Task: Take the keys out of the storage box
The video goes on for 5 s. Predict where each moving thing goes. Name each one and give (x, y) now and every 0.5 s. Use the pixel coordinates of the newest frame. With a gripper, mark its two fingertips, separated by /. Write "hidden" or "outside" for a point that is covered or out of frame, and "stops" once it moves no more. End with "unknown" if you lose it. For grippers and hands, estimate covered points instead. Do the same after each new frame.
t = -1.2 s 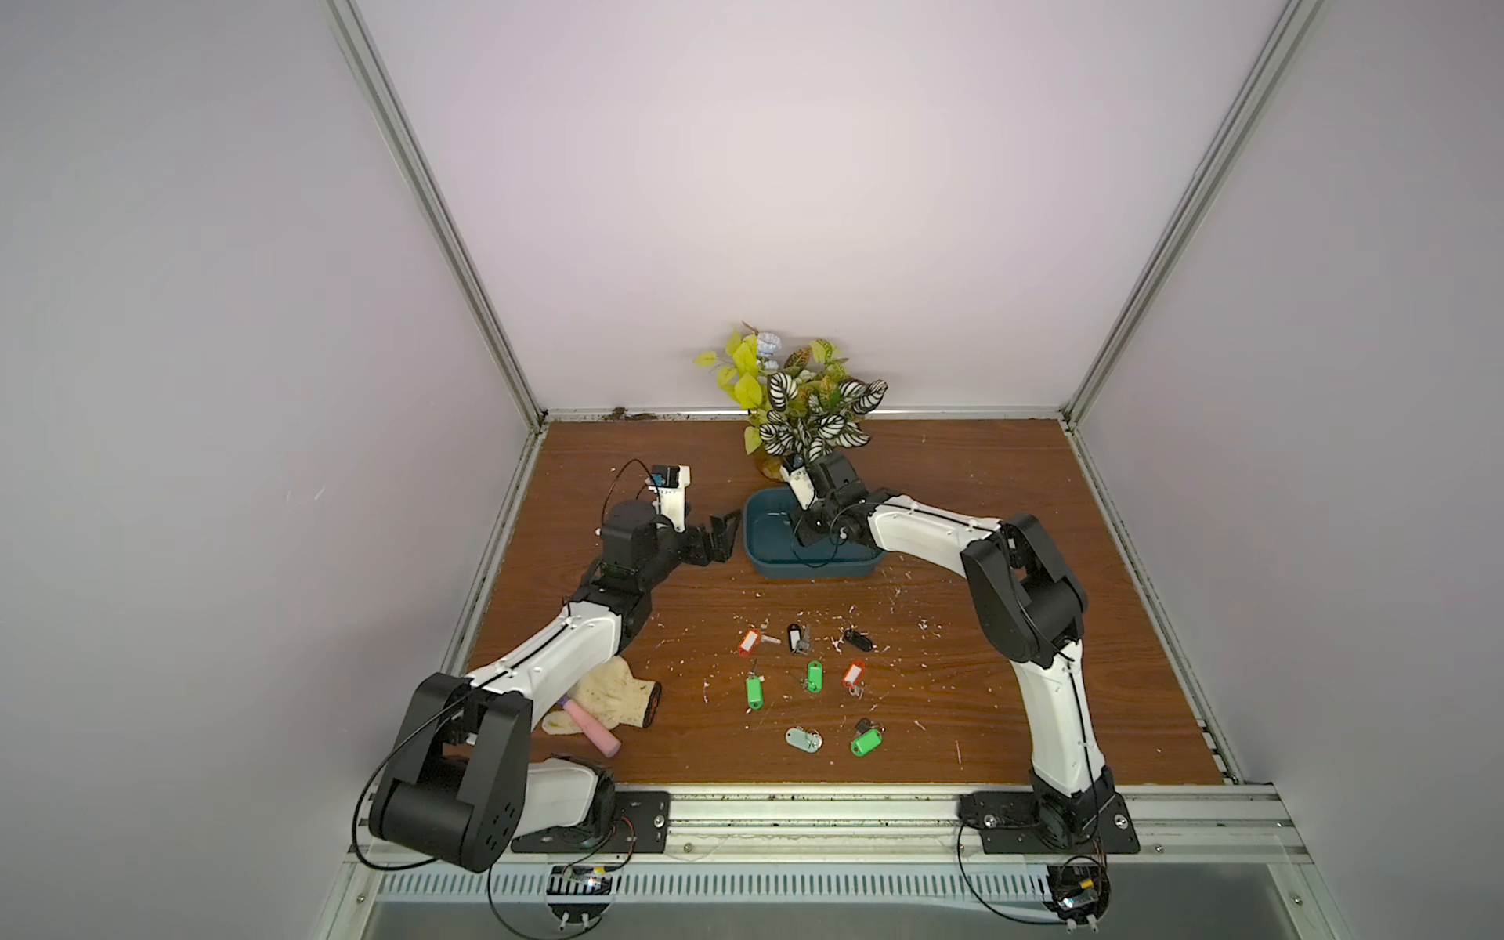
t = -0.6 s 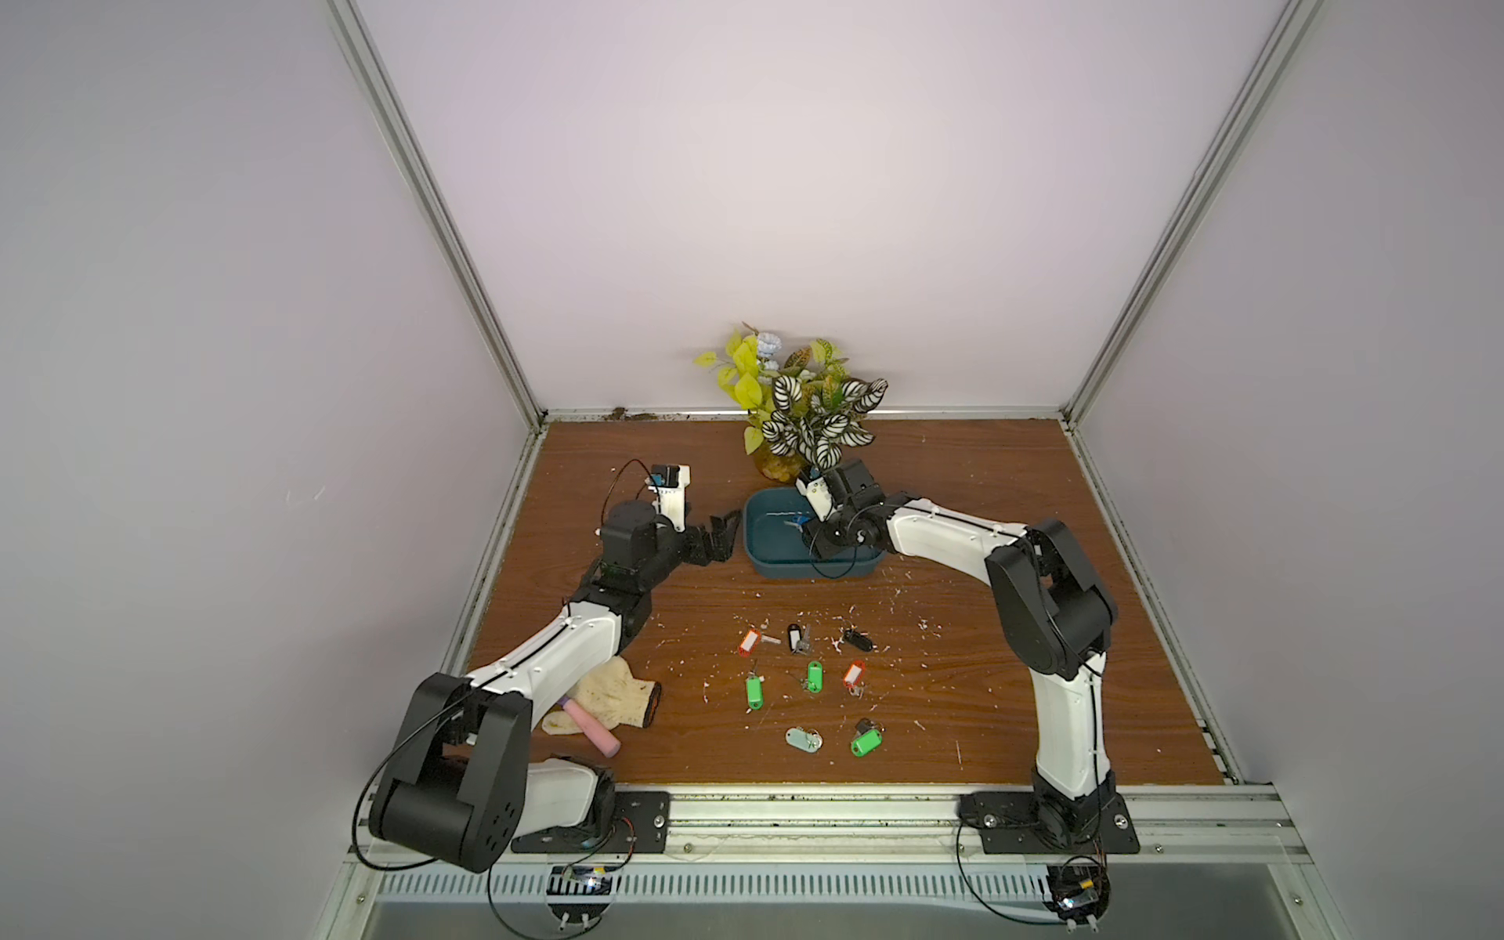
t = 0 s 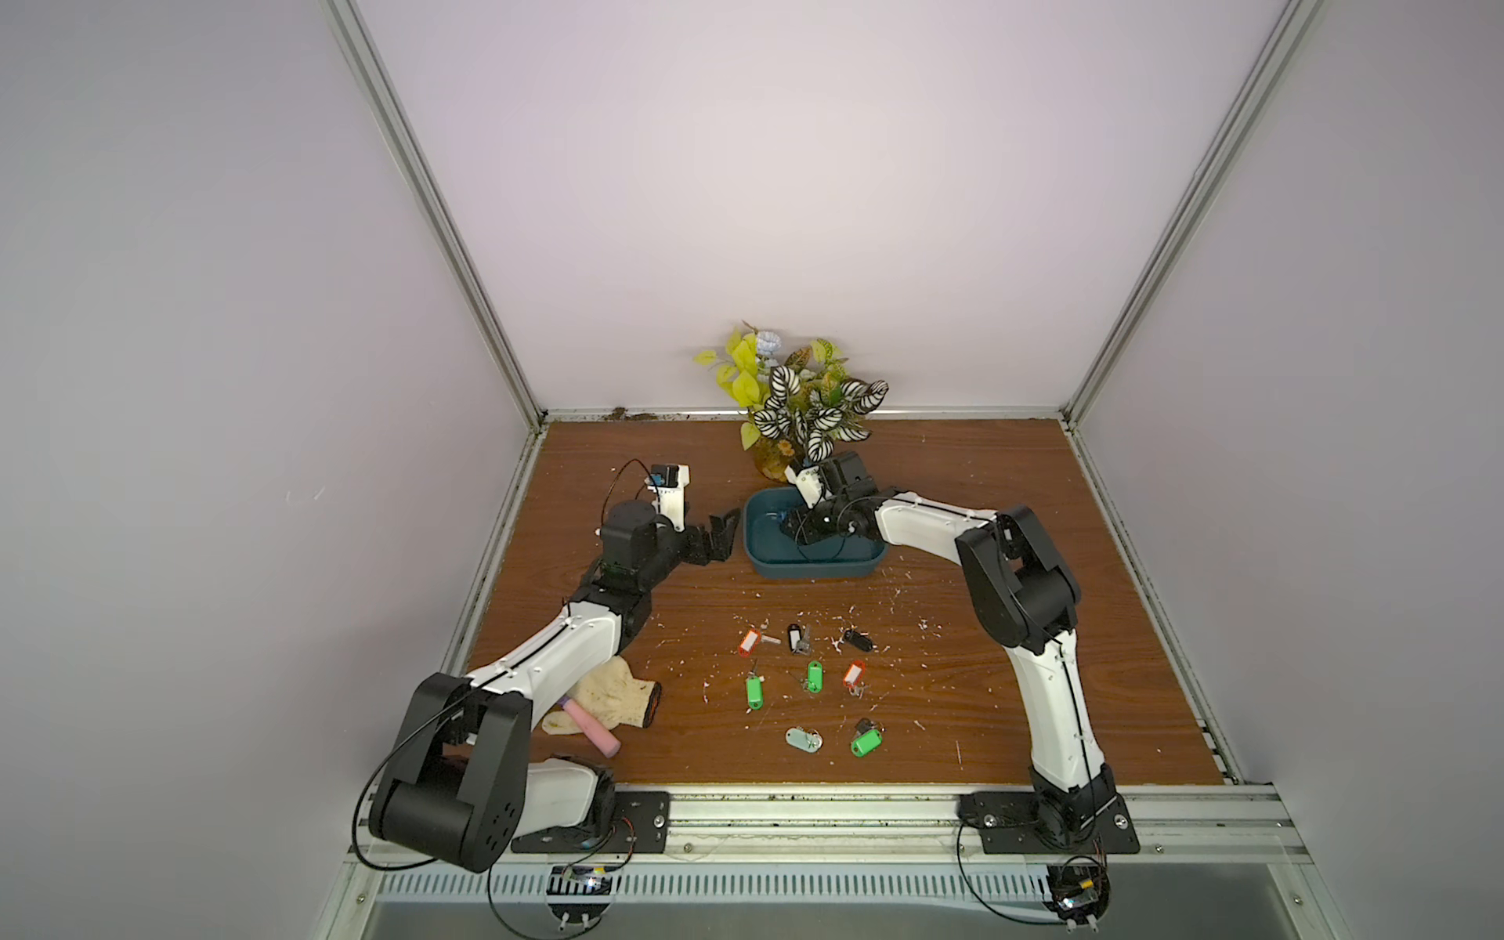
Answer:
key with blue tag: (787, 519) (784, 516) (783, 516) (784, 518) (787, 519) (816, 513) (812, 551) (824, 576) (827, 586) hidden hidden
robot's left gripper: (692, 507)/(738, 513) (691, 507)/(737, 513) (691, 507)/(737, 513) (690, 507)/(737, 513) (690, 507)/(737, 513) (707, 507)/(749, 517) (777, 528)/(806, 557) (822, 570)/(833, 595) (836, 594)/(836, 594) (810, 683)/(810, 684) (759, 749)/(760, 750)
robot's right gripper: (781, 526)/(797, 520) (782, 519)/(798, 512) (787, 514)/(803, 508) (788, 514)/(800, 510) (798, 509)/(799, 509) (811, 504)/(811, 504) (811, 540)/(812, 540) (830, 570)/(830, 569) (836, 579)/(838, 573) (860, 575)/(892, 539) (875, 560)/(919, 537)

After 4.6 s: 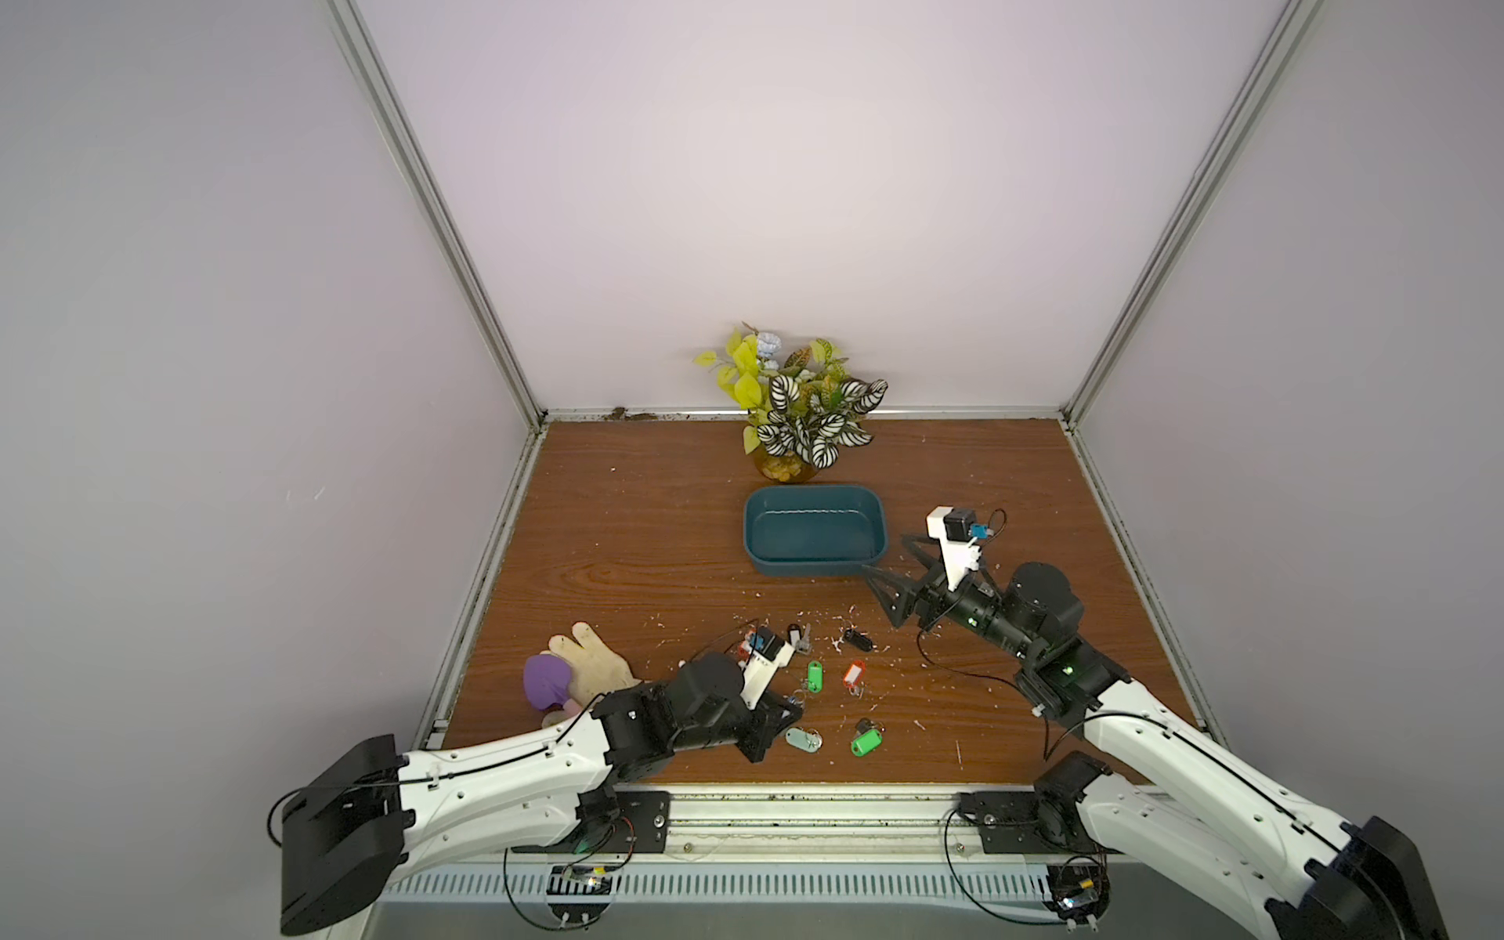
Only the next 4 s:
robot's left gripper: (799, 713)/(799, 713) (755, 751)/(755, 751) (759, 746)/(760, 747) (751, 731)/(779, 738) (704, 638)/(759, 643) (611, 564)/(668, 549) (599, 562)/(657, 561) (584, 546)/(641, 539) (586, 544)/(643, 538)
robot's right gripper: (863, 570)/(898, 537) (877, 558)/(922, 535) (879, 556)/(925, 534) (879, 556)/(925, 535) (889, 556)/(939, 539) (959, 571)/(1023, 571) (992, 562)/(1055, 570) (988, 541)/(1047, 547) (984, 542)/(1043, 546)

